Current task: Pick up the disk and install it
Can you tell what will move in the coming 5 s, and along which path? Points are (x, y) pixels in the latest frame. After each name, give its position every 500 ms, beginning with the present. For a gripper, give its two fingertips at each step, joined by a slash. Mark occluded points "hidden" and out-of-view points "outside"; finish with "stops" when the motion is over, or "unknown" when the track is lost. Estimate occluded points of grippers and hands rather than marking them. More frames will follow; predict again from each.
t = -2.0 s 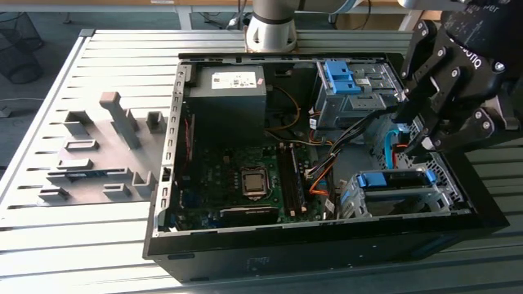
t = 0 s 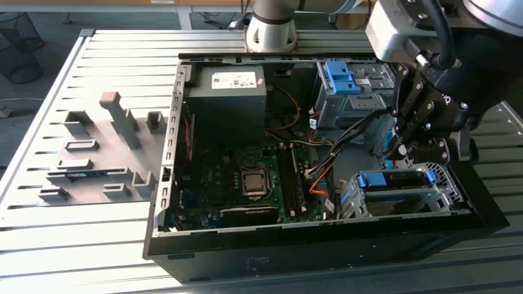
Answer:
gripper: (393, 155)/(393, 155) (390, 159)/(390, 160) (388, 162)/(388, 162) (387, 163)/(387, 164) (386, 163)/(387, 164) (388, 163)/(388, 164) (398, 163)/(399, 163) (401, 163)/(401, 163) (401, 163)/(402, 163) (402, 163)/(402, 163) (409, 162)/(410, 163)

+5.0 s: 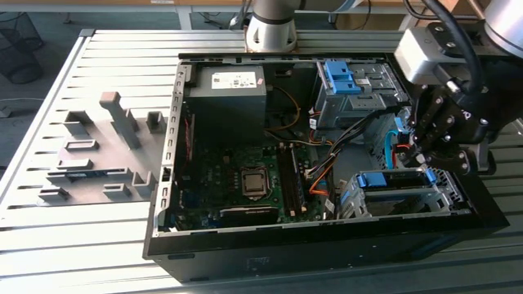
gripper: (409, 162)/(410, 163) (422, 162)/(423, 162) (424, 161)/(425, 162) (424, 160)/(424, 160) (421, 152)/(423, 156) (419, 151)/(423, 160) (418, 150)/(425, 163) (417, 152)/(424, 165) (415, 154)/(421, 167) (414, 156)/(417, 163) (411, 154)/(414, 162)

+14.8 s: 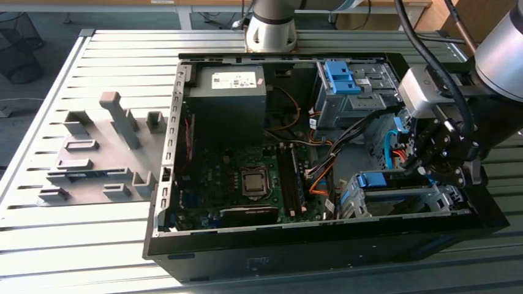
gripper: (410, 168)/(412, 172) (410, 169)/(411, 173) (409, 170)/(411, 174) (410, 165)/(413, 174) (413, 162)/(416, 170) (415, 166)/(415, 166) (415, 166)/(415, 166) (415, 166)/(415, 166) (415, 166)/(415, 166) (417, 162)/(417, 162) (407, 162)/(407, 162)

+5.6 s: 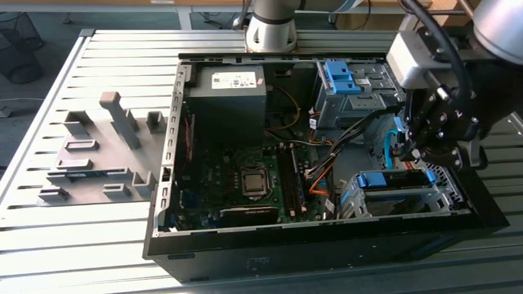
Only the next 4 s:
gripper: (406, 156)/(406, 156) (411, 146)/(411, 146) (410, 137)/(410, 138) (406, 130)/(406, 130) (406, 130)/(406, 130) (407, 132)/(408, 136) (404, 129)/(408, 137) (402, 131)/(406, 139) (401, 133)/(405, 141)

